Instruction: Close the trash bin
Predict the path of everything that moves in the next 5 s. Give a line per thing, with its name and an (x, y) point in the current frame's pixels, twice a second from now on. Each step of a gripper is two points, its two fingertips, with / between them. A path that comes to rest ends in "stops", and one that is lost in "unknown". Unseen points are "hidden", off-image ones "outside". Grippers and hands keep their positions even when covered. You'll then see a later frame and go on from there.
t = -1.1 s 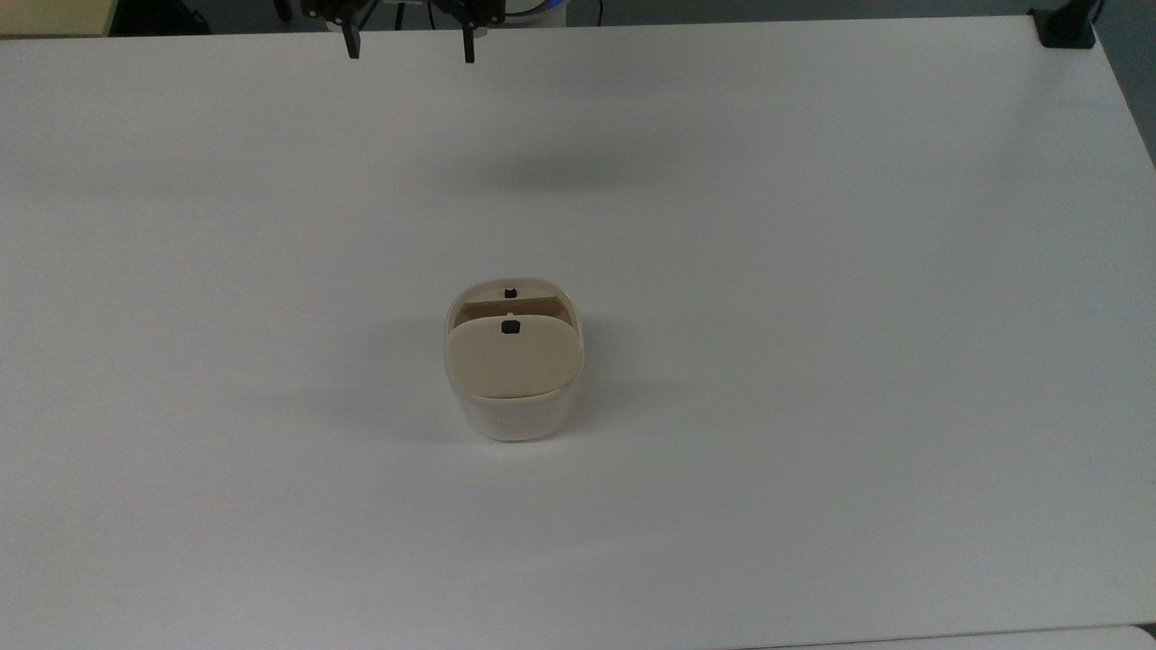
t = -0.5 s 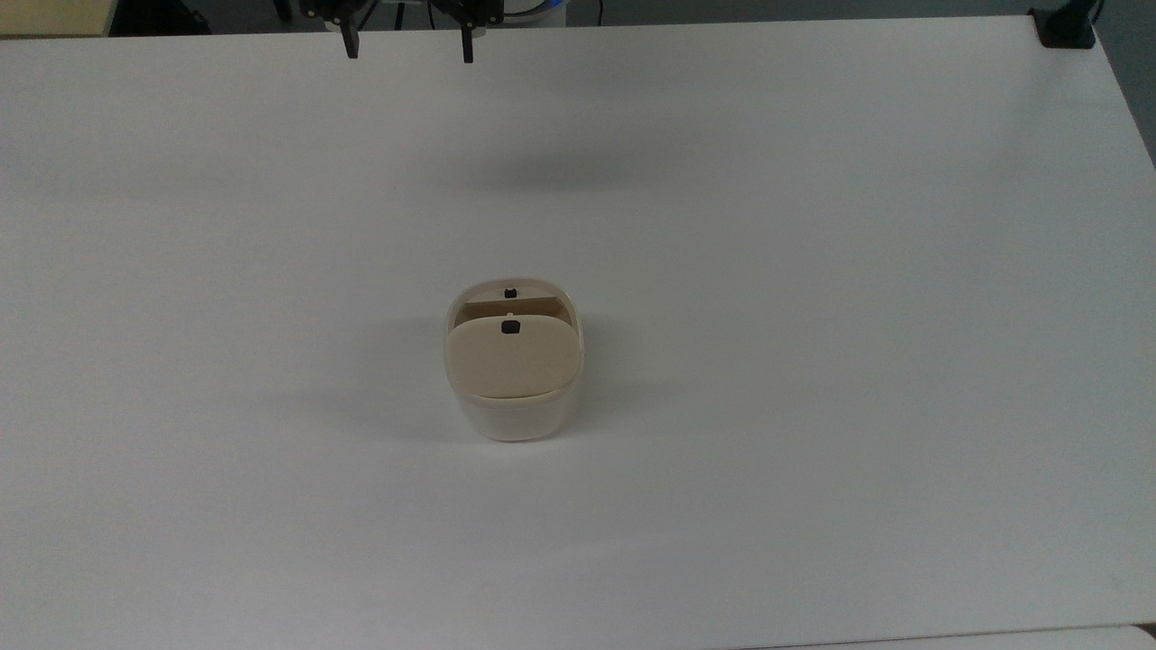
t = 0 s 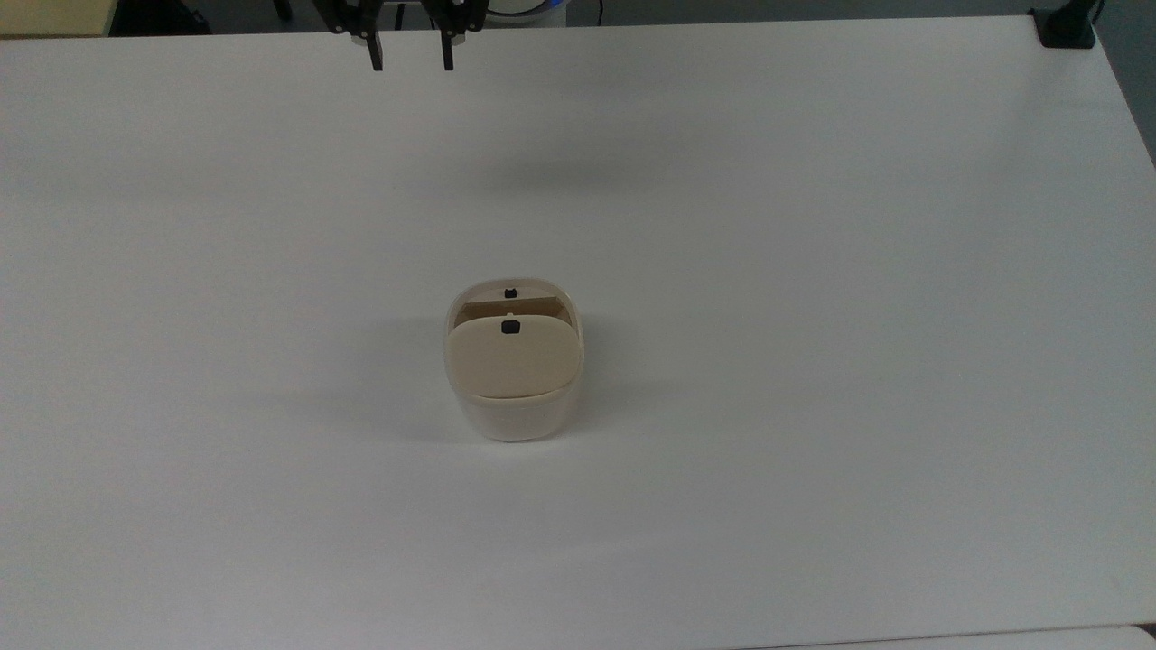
gripper: (387, 74)/(449, 73) (427, 89)/(427, 89) (465, 199)/(467, 199) (486, 316)/(487, 316) (511, 356)/(512, 356) (508, 333)/(509, 333) (505, 311)/(506, 311) (506, 308)/(507, 308) (505, 309)/(507, 309) (490, 228)/(493, 228) (462, 102)/(469, 102)

